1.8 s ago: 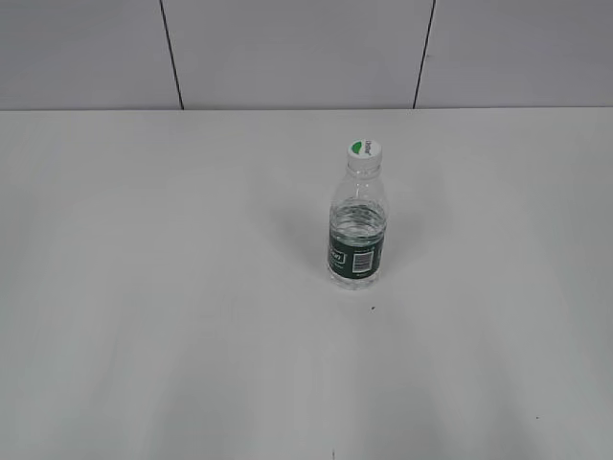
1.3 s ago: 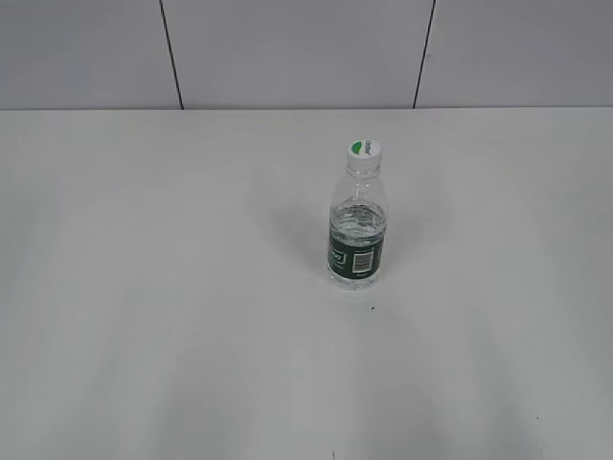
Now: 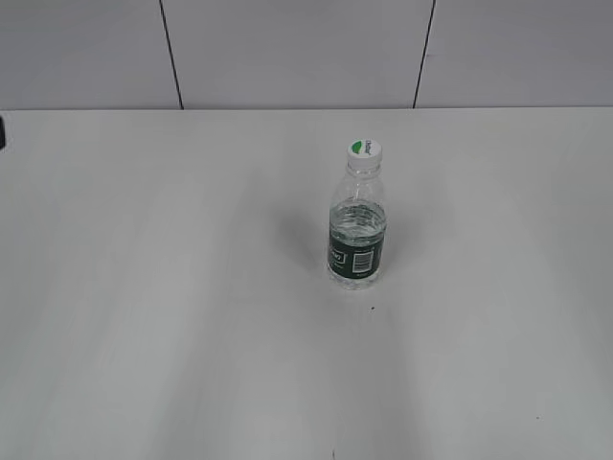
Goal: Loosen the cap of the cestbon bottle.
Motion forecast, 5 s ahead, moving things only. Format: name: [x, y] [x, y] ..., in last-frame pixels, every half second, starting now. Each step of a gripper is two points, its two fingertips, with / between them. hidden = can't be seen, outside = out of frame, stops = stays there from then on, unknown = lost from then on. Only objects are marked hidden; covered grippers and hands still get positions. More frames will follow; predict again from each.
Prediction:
robot's left gripper: outside [38, 120]/[88, 136] [136, 168]/[170, 184] [225, 216]/[240, 245] [276, 212]/[286, 252] [319, 207]/[334, 247] [330, 213]/[346, 250] [359, 220]/[377, 259] [361, 228]/[373, 256] stops

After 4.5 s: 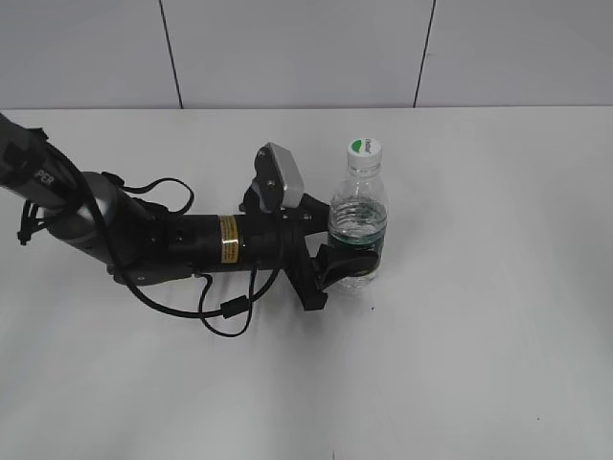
robot's right gripper: outside outside [487, 88]/[528, 84] [364, 111]/[401, 99] [346, 136]/[382, 124] [345, 158]/[379, 144] [346, 159]/[381, 145] [347, 164]/[378, 151] [355, 167]/[368, 149] [372, 168]/[353, 146] [376, 164]/[349, 148]

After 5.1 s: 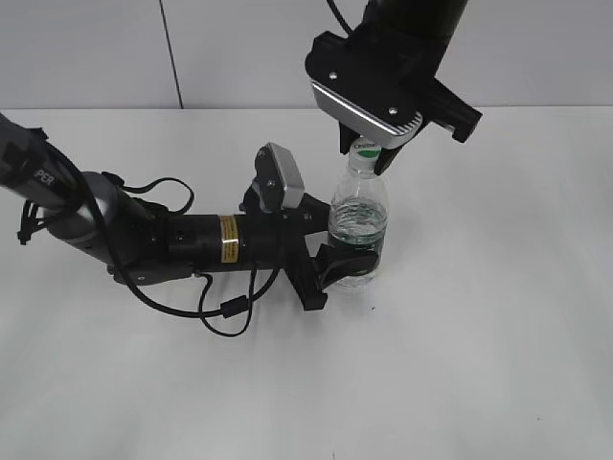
clear water bottle with green label: [358, 223] [355, 221] [355, 219] [355, 219] [355, 219] [353, 215] [342, 204] [330, 194] stops
white and green bottle cap: [366, 152] [351, 149] [331, 130] [354, 124] [400, 108] [484, 122] [504, 184] [489, 224] [480, 243] [476, 251] [476, 251]
robot's left gripper: [360, 228]/[373, 256] [359, 227]/[372, 254] [359, 227]/[372, 253] [359, 227]/[372, 253] [359, 226]/[372, 253] [357, 222]/[371, 248] [343, 207]/[359, 230] [333, 201]/[349, 224] [334, 202]/[350, 225] [330, 199]/[352, 232] [305, 199]/[319, 236]
robot's right gripper: [375, 164]/[348, 148] [359, 158]/[327, 147] [341, 147]/[318, 123] [334, 135]/[352, 121] [380, 113]/[405, 108] [491, 119]/[516, 116] [482, 190]/[507, 187] [469, 240]/[493, 238] [458, 256]/[489, 250] [452, 256]/[495, 248] [458, 240]/[503, 232]

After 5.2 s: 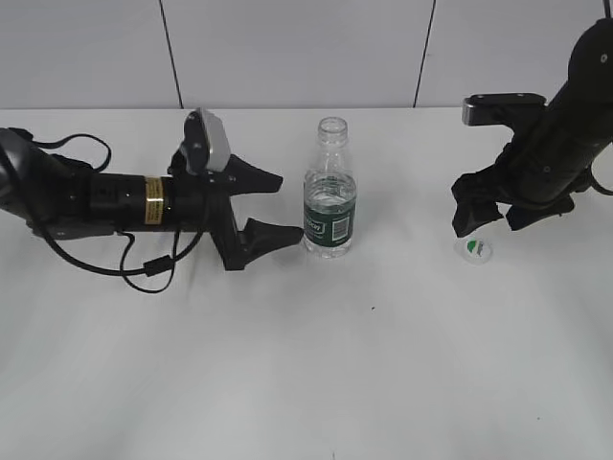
robot's left gripper: [287, 193]/[301, 229] [212, 127]/[232, 165] [10, 92]/[59, 123] outside/[3, 126] outside outside outside outside stops
robot's right gripper: [461, 232]/[506, 225] [472, 176]/[520, 166] [497, 112]/[546, 93] [537, 57]/[591, 40] outside outside outside outside outside stops

